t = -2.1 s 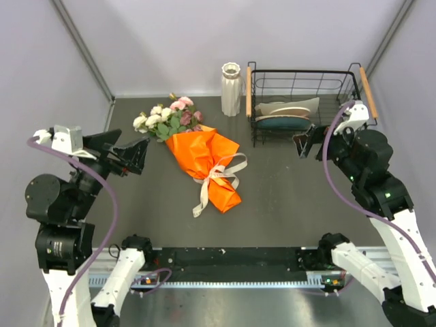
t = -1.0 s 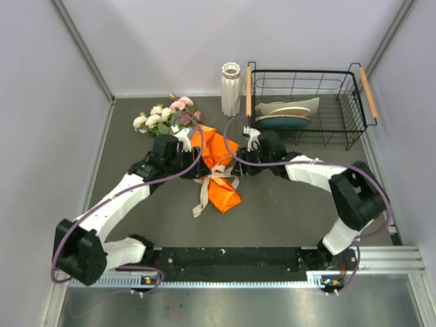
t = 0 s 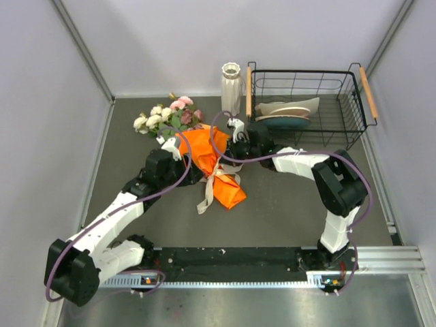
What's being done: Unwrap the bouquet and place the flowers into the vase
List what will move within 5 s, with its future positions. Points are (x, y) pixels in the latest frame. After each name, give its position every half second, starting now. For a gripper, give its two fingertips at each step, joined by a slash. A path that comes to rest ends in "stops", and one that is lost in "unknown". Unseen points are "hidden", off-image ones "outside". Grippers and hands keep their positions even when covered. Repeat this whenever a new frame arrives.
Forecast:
flower bouquet in orange wrapping: (193, 147) (195, 145) (196, 144) (195, 145) (187, 148) (179, 152) (178, 154) (180, 153) stops
cream ribbon: (217, 177) (219, 174) (220, 173) (219, 174) (209, 178) (195, 185) (191, 187) (192, 186) (194, 186) stops
robot's left gripper: (194, 175)/(204, 174) (196, 175)/(208, 172) (188, 192)/(195, 182) (202, 183)/(205, 175) (195, 178)/(195, 178) (182, 170)/(182, 170) (183, 170)/(183, 170) (185, 171)/(185, 171) (183, 172)/(183, 172) (180, 180)/(180, 180) (176, 185)/(176, 185)
robot's right gripper: (218, 162)/(218, 162) (216, 160)/(216, 160) (216, 161)/(216, 161) (215, 161)/(215, 161) (214, 164)/(214, 164) (214, 176)/(225, 170) (215, 198)/(223, 189) (209, 195)/(216, 185) (219, 186)/(219, 186) (224, 173)/(224, 173) (234, 179)/(234, 179)

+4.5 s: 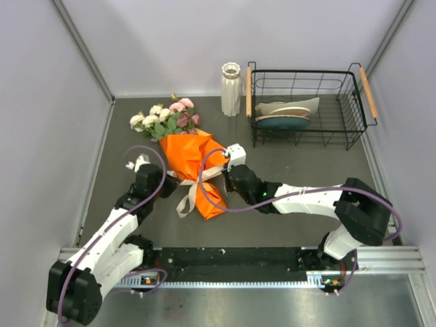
cream ribbon: (196, 185) (197, 186) (199, 186) (206, 184) (212, 182) (218, 180) (217, 180) (217, 184) (217, 188) (205, 189) (195, 191)
robot's left gripper: (179, 180)/(179, 180) (176, 186)/(176, 186) (162, 190)/(162, 190) (157, 194)/(157, 194) (154, 192)/(154, 192) (147, 188)/(147, 188) (109, 176)/(109, 176) (61, 177)/(61, 177) (82, 167)/(84, 166) (141, 169)/(154, 163) (188, 187)/(189, 186)
robot's right gripper: (225, 173)/(225, 173) (235, 179)/(235, 179) (256, 170)/(256, 170) (299, 159)/(299, 159) (328, 158)/(328, 158) (342, 155)/(342, 155) (344, 154)/(344, 154) (345, 152)/(345, 152) (335, 148)/(335, 148) (266, 166)/(288, 164) (198, 180)/(200, 178)

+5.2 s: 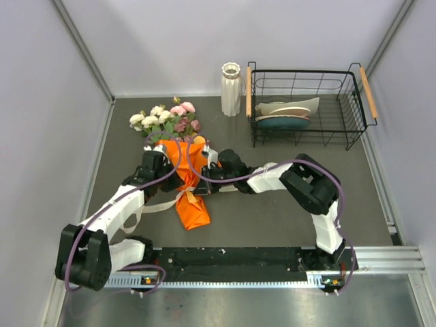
flower bouquet in orange wrapping: (179, 158) (179, 159) (178, 159) (181, 159) (182, 159) (185, 159) (186, 158) stops
robot's left gripper: (183, 183)/(183, 183) (182, 185)/(182, 185) (182, 185)/(182, 185) (187, 186)/(188, 186) (187, 188)/(193, 185) (196, 190)/(199, 189) (202, 189)/(205, 188) (205, 189)/(205, 189) (201, 188)/(205, 188) (202, 185)/(209, 186) (207, 185)/(212, 186)
robot's right gripper: (192, 193)/(192, 193) (187, 187)/(188, 186) (187, 199)/(188, 198) (195, 201)/(196, 200) (197, 201)/(198, 200) (204, 197)/(205, 197) (208, 195)/(209, 195) stops

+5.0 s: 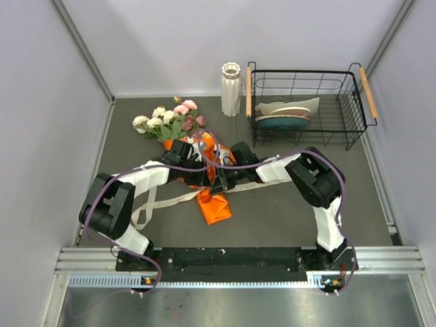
robot's left gripper: (207, 186)/(212, 186) (210, 188)/(210, 188) (209, 195)/(212, 194) (206, 179)/(213, 178) (205, 189)/(211, 188) (206, 185)/(214, 185) (208, 189)/(214, 189) (209, 190)/(215, 190) (214, 188)/(218, 187) (210, 180)/(214, 179) (194, 189)/(201, 187)
robot's right gripper: (210, 193)/(211, 193) (211, 195)/(212, 194) (211, 195)/(211, 194) (211, 194)/(211, 194) (210, 194)/(211, 194) (210, 194)/(211, 194) (211, 194)/(211, 194) (211, 194)/(212, 194) (212, 195)/(212, 194) (214, 191)/(215, 191) (206, 176)/(210, 172)

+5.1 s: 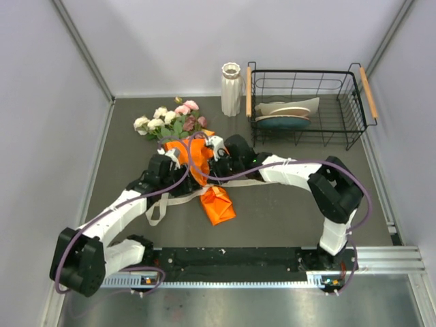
cream ribbon: (202, 190) (202, 190) (202, 190) (201, 188) (200, 187) (200, 189) (201, 188) (204, 184) (212, 181) (219, 180) (217, 183)
robot's left gripper: (193, 190)/(201, 187) (196, 191)/(200, 190) (196, 193)/(200, 191) (197, 185)/(200, 184) (197, 182)/(200, 181) (197, 173)/(200, 172) (203, 173)/(203, 173) (196, 178)/(196, 178) (195, 178)/(195, 178) (194, 179)/(195, 178) (189, 173)/(201, 172)
robot's right gripper: (207, 181)/(209, 179) (208, 185)/(211, 182) (208, 183)/(208, 183) (204, 180)/(204, 180) (204, 182)/(204, 182) (205, 184)/(206, 183) (206, 183)/(206, 183) (216, 181)/(216, 181) (244, 166)/(244, 166) (261, 161)/(261, 161) (248, 163)/(248, 163)

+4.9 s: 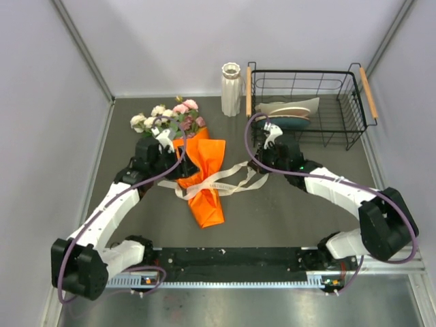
cream ribbon: (217, 183) (217, 183) (217, 183) (216, 182) (210, 176) (196, 178) (191, 181) (192, 180) (196, 179) (211, 180) (213, 180)
robot's left gripper: (188, 171)/(199, 170) (198, 182)/(211, 185) (217, 178)/(226, 183) (218, 177)/(221, 178) (192, 171)/(192, 171) (149, 190)/(149, 190) (159, 186)/(159, 186) (160, 186)/(161, 186) (151, 190)/(157, 186) (156, 193)/(169, 185) (158, 199)/(167, 190)
robot's right gripper: (248, 163)/(248, 163) (245, 162)/(245, 162) (245, 162)/(245, 162) (245, 164)/(245, 164) (249, 164)/(249, 164) (264, 178)/(264, 178) (202, 160)/(215, 147) (209, 166)/(212, 162) (241, 151)/(241, 151) (265, 155)/(265, 155) (261, 155)/(261, 155)

